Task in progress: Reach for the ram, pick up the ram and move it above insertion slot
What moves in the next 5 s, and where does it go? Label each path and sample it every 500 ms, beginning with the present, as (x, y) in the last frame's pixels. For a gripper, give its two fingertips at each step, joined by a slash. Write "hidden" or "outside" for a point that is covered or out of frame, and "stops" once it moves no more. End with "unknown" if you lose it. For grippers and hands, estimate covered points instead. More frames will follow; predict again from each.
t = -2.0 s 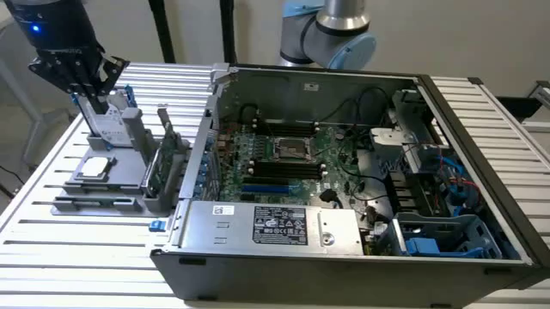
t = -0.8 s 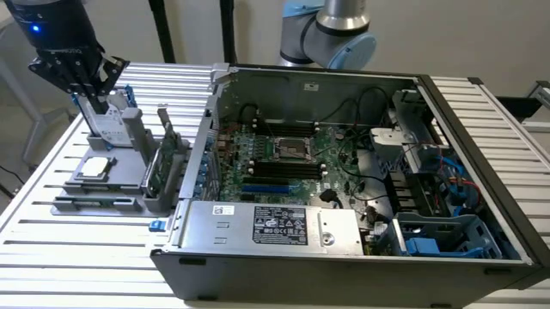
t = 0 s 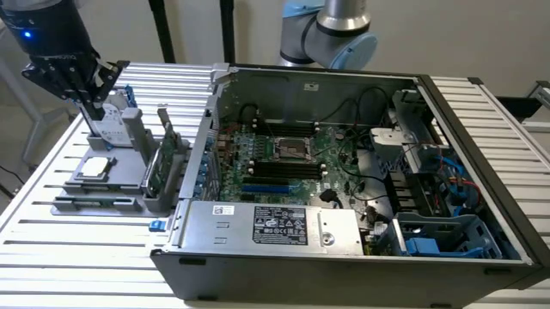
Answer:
gripper: (101, 118)/(100, 118) (94, 127)/(94, 127) (88, 138)/(87, 138) (84, 146)/(83, 146) stops

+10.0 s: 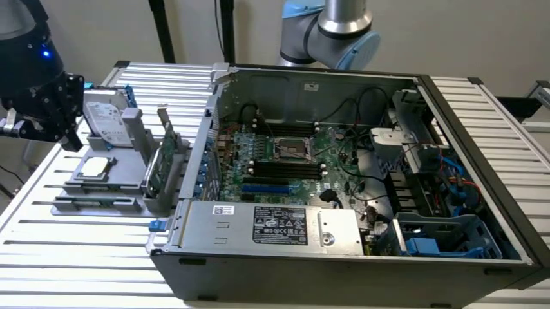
gripper: (76, 150)/(76, 150) (76, 150)/(76, 150) (76, 151)/(76, 151) (77, 151)/(76, 152) (74, 151)/(73, 152) (76, 145)/(70, 158) (79, 146)/(71, 162) (81, 151)/(74, 167) (84, 155)/(77, 171) (86, 159)/(79, 175) (88, 162)/(82, 178)

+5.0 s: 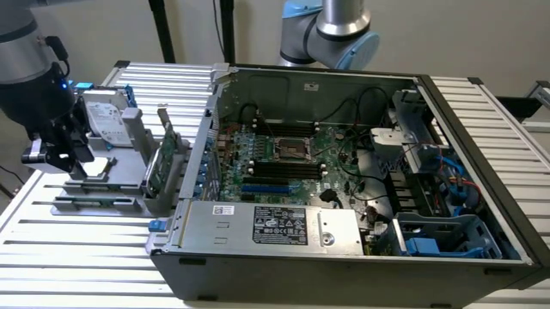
gripper: (88, 162)/(82, 178) (90, 166)/(84, 182) (92, 169)/(86, 185) (95, 173)/(89, 189) (97, 176)/(91, 192) (99, 180)/(93, 195) (101, 183)/(95, 198) (102, 187)/(97, 202) (103, 191)/(98, 206) stops

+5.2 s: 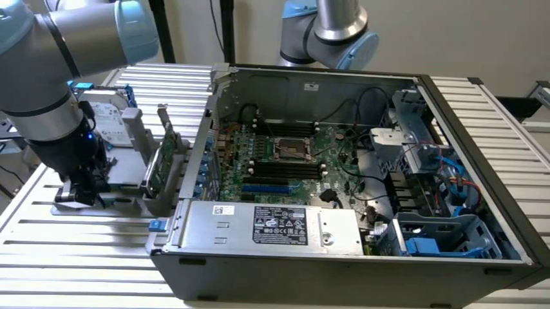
green RAM stick: (96, 203) (96, 203) (96, 203) (96, 202) (96, 202) (96, 202) (96, 202) (95, 201) (94, 199) (93, 196) (91, 193)
gripper: (105, 193)/(100, 208) (105, 194)/(100, 209) (104, 195)/(100, 210) (103, 200)/(101, 206) (102, 202)/(102, 204) (102, 202)/(102, 204) (102, 202)/(102, 203) (102, 201)/(102, 202) (102, 199)/(101, 201) (100, 197)/(100, 199) (99, 194)/(98, 196)

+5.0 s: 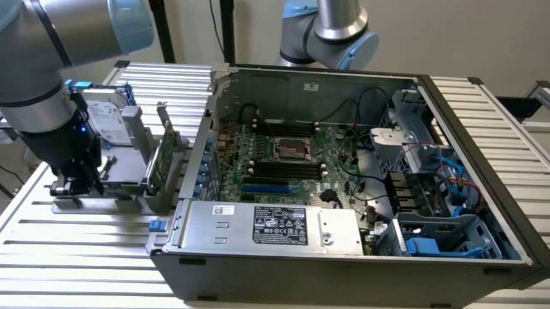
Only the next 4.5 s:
green RAM stick: (91, 193) (88, 188) (84, 181) (85, 173) (91, 165) (100, 157) (110, 148) (120, 139) (131, 131) (141, 122)
gripper: (99, 194)/(98, 196) (96, 190)/(95, 191) (92, 182)/(91, 184) (91, 174)/(90, 176) (98, 166)/(97, 168) (109, 159)/(108, 160) (120, 151)/(119, 152) (132, 141)/(131, 143) (144, 132)/(143, 133) (155, 122)/(154, 124)

